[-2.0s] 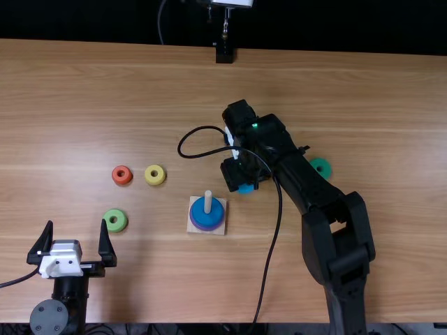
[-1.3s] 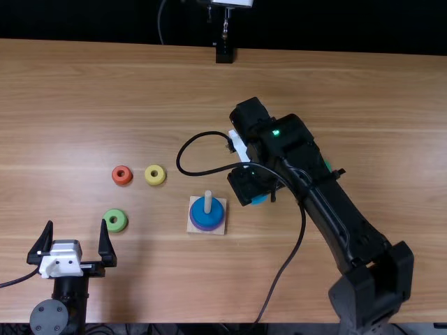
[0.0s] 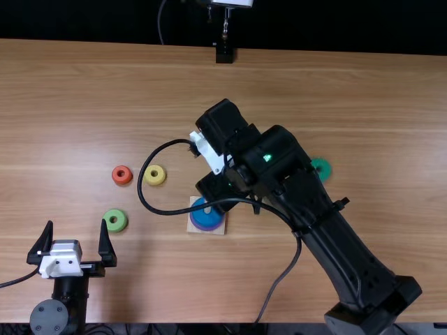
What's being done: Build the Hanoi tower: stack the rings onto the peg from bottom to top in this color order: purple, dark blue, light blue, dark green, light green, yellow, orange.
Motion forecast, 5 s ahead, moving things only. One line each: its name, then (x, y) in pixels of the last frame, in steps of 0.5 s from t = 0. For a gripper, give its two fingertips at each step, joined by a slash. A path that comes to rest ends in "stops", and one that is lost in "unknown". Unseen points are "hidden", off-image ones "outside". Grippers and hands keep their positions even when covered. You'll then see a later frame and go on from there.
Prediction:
robot's right gripper: (208, 196)/(233, 174) (202, 200)/(227, 178) (193, 200)/(218, 177) (190, 198)/(214, 174) (191, 200)/(215, 177) (192, 203)/(216, 180) (192, 203)/(216, 180) (192, 204)/(215, 181) (193, 206)/(217, 184) (192, 209)/(219, 183) (187, 206)/(219, 175)

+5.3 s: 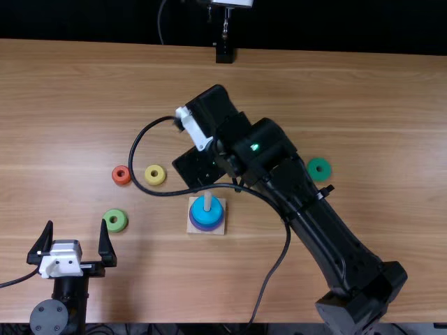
robot's right gripper: (182, 168)/(218, 139) (233, 133)/(271, 118) (296, 136)/(336, 132) (303, 157)/(341, 155) (303, 158)/(341, 156) (301, 162)/(339, 161) (299, 167)/(336, 166) (298, 168)/(335, 167) (297, 169)/(333, 168) (304, 169)/(326, 169) (304, 168)/(327, 168)

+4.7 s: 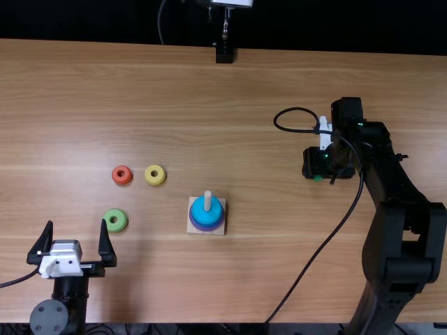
dark green ring: (318, 169) (314, 172) (292, 179) (277, 180) hidden hidden hidden hidden hidden hidden hidden
robot's right gripper: (303, 169)/(326, 168) (299, 173)/(322, 172) (279, 181)/(303, 174) (247, 187)/(271, 172) (229, 182)/(252, 165) (215, 193)/(237, 173) (206, 197)/(228, 176) (202, 200)/(224, 178) (202, 200)/(223, 178) (200, 199)/(222, 178) (199, 200)/(220, 179)

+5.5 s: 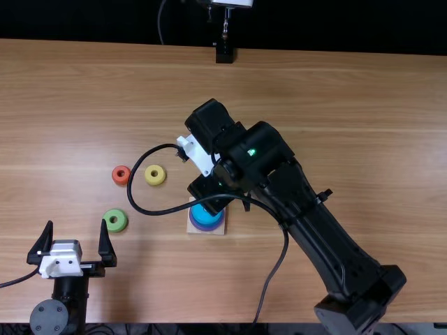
robot's right gripper: (198, 201)/(219, 180) (195, 204)/(216, 182) (196, 204)/(216, 182) (194, 205)/(215, 185) (192, 207)/(217, 182) (174, 191)/(204, 160) (193, 144)/(231, 114) (272, 120)/(323, 98) (329, 160)/(389, 146) (340, 208)/(396, 204) (332, 221)/(382, 219)

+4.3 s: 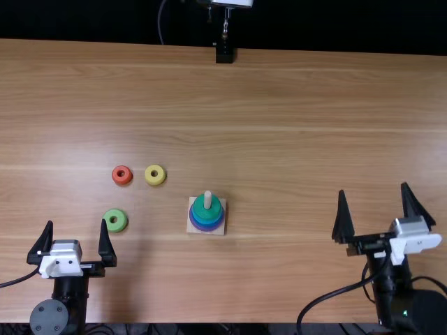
robot's left gripper: (55, 221)/(105, 220) (55, 221)/(105, 220) (55, 221)/(105, 220) (55, 221)/(105, 220) (55, 221)/(105, 220) (55, 221)/(105, 220) (52, 222)/(103, 220) (38, 197)/(95, 198) (64, 186)/(114, 189) (84, 206)/(128, 208) (96, 226)/(138, 229)
robot's right gripper: (342, 191)/(402, 183) (336, 218)/(388, 216) (329, 224)/(378, 222) (330, 227)/(378, 228) stops

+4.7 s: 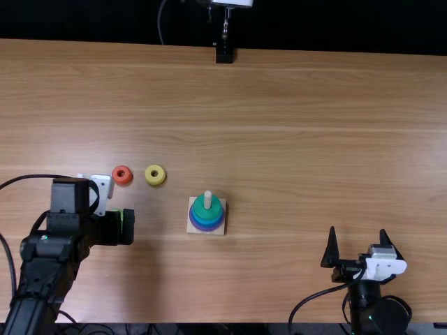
light green ring: (115, 221) hidden hidden hidden hidden (115, 221) hidden hidden hidden (151, 190) (175, 190)
robot's left gripper: (91, 217)/(134, 219) (91, 224)/(134, 227) (90, 225)/(132, 229) (91, 218)/(132, 222) (92, 214)/(134, 218) (96, 216)/(137, 221) (104, 217)/(129, 220) (115, 195)/(139, 200) (121, 195)/(146, 203) (142, 182)/(168, 191) (163, 183)/(190, 192)

